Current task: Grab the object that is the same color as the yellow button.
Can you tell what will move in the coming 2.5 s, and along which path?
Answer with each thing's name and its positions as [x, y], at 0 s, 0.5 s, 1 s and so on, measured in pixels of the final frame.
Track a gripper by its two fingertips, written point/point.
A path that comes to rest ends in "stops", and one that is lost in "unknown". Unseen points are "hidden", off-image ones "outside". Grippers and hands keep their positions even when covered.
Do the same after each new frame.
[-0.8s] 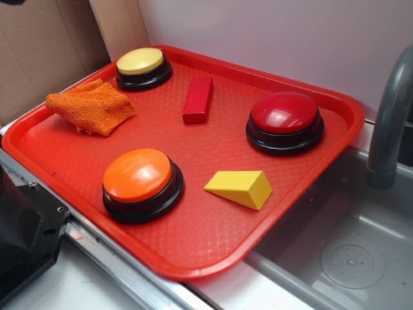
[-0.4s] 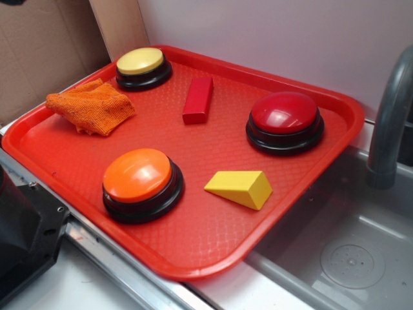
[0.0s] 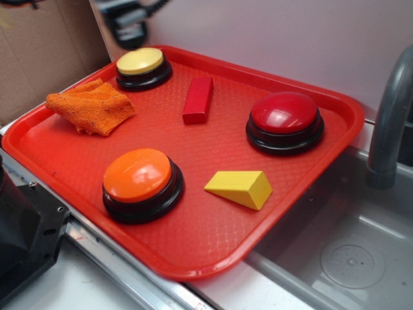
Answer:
yellow wedge block: [241, 189] [241, 189] [241, 189] [241, 189] [240, 190] [224, 177]
robot's right gripper: [113, 9]/[133, 35] [264, 108]/[256, 153] [256, 161]/[212, 199] [262, 155]/[223, 192] [275, 188]/[238, 224] [257, 185]/[233, 211]

